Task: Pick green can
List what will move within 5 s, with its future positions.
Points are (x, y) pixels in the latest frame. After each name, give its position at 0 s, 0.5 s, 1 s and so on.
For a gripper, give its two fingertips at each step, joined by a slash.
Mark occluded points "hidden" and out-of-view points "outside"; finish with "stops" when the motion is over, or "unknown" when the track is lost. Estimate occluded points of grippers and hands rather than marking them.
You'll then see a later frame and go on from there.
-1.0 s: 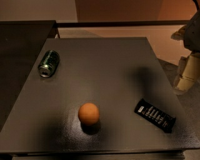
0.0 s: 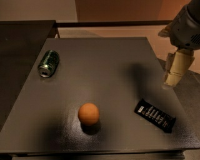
robot gripper: (166, 87)/(159, 35) (148, 80)/(139, 31) (132, 74)/(122, 29) (117, 70)/(106, 27) (104, 66)/(92, 25) (93, 63)/(76, 24) (83, 62)/(60, 25) (76, 63)/(42, 32) (68, 63)/(27, 40) (67, 66)/(23, 50) (67, 70)/(29, 58)

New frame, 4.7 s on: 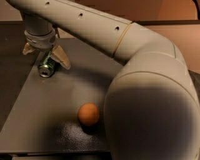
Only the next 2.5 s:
green can: (49, 63) (49, 63) (49, 63) (49, 62) (49, 58) (54, 48)
robot gripper: (68, 68)/(25, 53) (67, 72)/(31, 60) (61, 71)/(35, 63) (56, 68)/(38, 62) (56, 64)/(39, 58) (60, 58)/(43, 48)

